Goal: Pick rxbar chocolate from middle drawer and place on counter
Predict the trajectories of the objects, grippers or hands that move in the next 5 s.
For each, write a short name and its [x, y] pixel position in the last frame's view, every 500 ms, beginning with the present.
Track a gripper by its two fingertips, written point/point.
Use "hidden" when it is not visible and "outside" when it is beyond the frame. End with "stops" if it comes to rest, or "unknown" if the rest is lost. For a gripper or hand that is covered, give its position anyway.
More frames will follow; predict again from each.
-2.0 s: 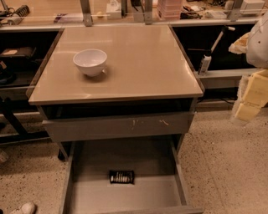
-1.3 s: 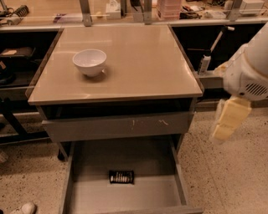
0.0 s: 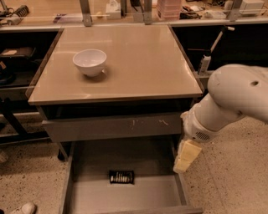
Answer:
robot gripper with yellow fingers: [178, 171]/[181, 116] [159, 178]/[162, 128] [152, 181]/[155, 133] [147, 182]/[151, 136] [137, 186]/[142, 141] [133, 190]/[137, 147] [131, 191]/[137, 149] [125, 193]/[130, 152] [121, 194]/[126, 155] [119, 194]/[124, 157] [120, 197]/[125, 160]

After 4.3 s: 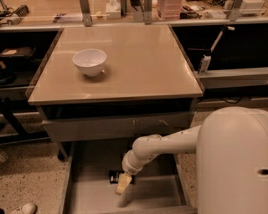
robot gripper with yellow fingers: [119, 194]/[124, 156] [120, 196]/[124, 159] [121, 199]/[125, 162] [123, 202]/[127, 164] [123, 199]/[127, 166] [122, 193]/[126, 168] [122, 187]/[125, 173] [123, 184]/[125, 177] [123, 185]/[125, 179] [123, 184]/[125, 178] [122, 181]/[124, 175]

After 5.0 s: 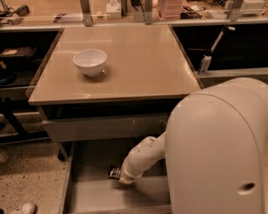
black rxbar chocolate bar: [120, 174] [123, 170] [126, 166] [130, 159] [133, 155] [134, 148] [134, 135] [134, 125] [135, 118] [136, 106] [135, 94]
robot gripper with yellow fingers: [122, 181]/[124, 175] [124, 178]/[127, 172] [127, 176]/[129, 169] [130, 169]/[133, 162] [132, 165]/[136, 158] [133, 159]/[137, 151] [134, 145]/[138, 137] [134, 136]/[138, 128] [135, 129]/[139, 120] [136, 117]/[140, 109] [134, 106]/[139, 97]

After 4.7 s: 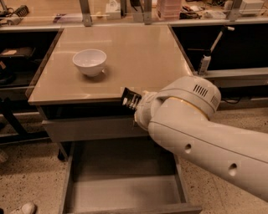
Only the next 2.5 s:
black rxbar chocolate bar: [137, 102] [134, 91] [131, 79] [128, 74] [126, 79] [126, 79]
robot gripper with yellow fingers: [137, 114]/[141, 105] [133, 102]/[138, 93] [130, 90]/[134, 82] [128, 84]/[132, 76] [127, 89]/[131, 80] [127, 88]/[131, 80]

